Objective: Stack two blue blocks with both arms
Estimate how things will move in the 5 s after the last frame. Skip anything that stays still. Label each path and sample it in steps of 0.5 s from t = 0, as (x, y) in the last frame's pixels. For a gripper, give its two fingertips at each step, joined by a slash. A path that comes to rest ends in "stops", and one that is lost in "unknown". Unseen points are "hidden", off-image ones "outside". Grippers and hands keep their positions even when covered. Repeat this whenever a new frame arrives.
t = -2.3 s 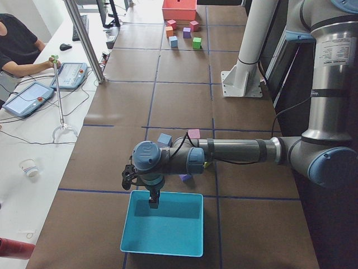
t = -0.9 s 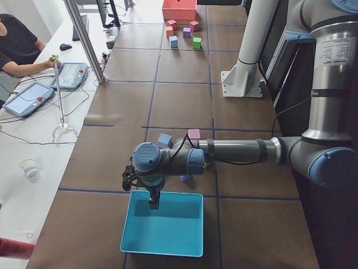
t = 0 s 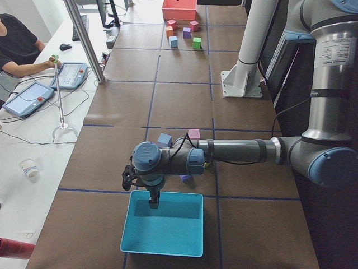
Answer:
light blue block: (173, 41) (173, 41) (173, 41) (173, 41) (173, 41) (173, 41) (173, 40) (172, 39) (172, 38) (171, 51) (171, 64)
robot's left gripper: (157, 204)/(160, 183) (157, 203)/(159, 182) (158, 201)/(160, 180) (162, 198)/(164, 177) (162, 198)/(164, 177) (162, 197)/(165, 176) (162, 196)/(164, 175) (161, 195)/(164, 174) stops
robot's right gripper: (177, 0)/outside outside (171, 9)/(171, 5) (174, 28)/(172, 23) (175, 38)/(173, 32) (175, 41)/(173, 35) (173, 44)/(171, 38) (172, 44)/(170, 40) (170, 39)/(169, 35) (169, 46)/(168, 42) (168, 67)/(169, 62)

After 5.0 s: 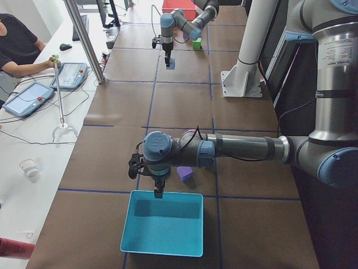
light blue block: (171, 64) (171, 73) (172, 77) (173, 79) (173, 80) (173, 80) (173, 80) hidden hidden hidden hidden
robot's left gripper: (161, 193)/(164, 172) (161, 193)/(164, 172) (161, 193)/(163, 172) (160, 193)/(163, 172) (160, 193)/(163, 172) (160, 193)/(162, 172) (158, 190)/(161, 169) (152, 159)/(158, 141) (158, 133)/(165, 118) (159, 136)/(165, 123) (159, 142)/(165, 130)
robot's right gripper: (168, 66)/(169, 61) (168, 76)/(169, 71) (170, 81)/(171, 75) (170, 82)/(171, 76) (170, 83)/(171, 75) (168, 80)/(170, 72) (171, 64)/(173, 55) (168, 37)/(169, 30) (165, 20)/(163, 13) (166, 9)/(164, 3) (167, 3)/outside

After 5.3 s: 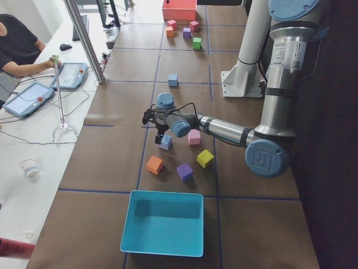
light blue block: (164, 141) (165, 141) (166, 139) (166, 132) (164, 109) (163, 86) (167, 79) (170, 73) stops
robot's left gripper: (160, 143)/(165, 131) (162, 146)/(167, 134) (163, 145)/(167, 135) (163, 139)/(166, 131) (159, 113)/(162, 106) (161, 90)/(163, 84) (167, 77)/(168, 72) (170, 75)/(170, 70) (170, 76)/(171, 71) stops
robot's right gripper: (167, 3)/outside (169, 3)/outside (169, 4)/outside (169, 3)/outside (174, 2)/outside (177, 1)/outside (181, 1)/outside stops

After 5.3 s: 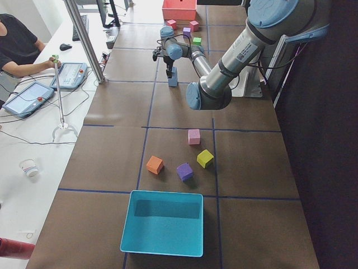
robot's left gripper: (170, 78)/(171, 73) (169, 79)/(171, 72) (169, 78)/(171, 69) (172, 69)/(173, 61) (166, 81)/(169, 71) (154, 113)/(159, 101) (142, 156)/(150, 140) (146, 199)/(153, 180) (157, 209)/(163, 188) (156, 200)/(162, 180) (158, 201)/(164, 181)

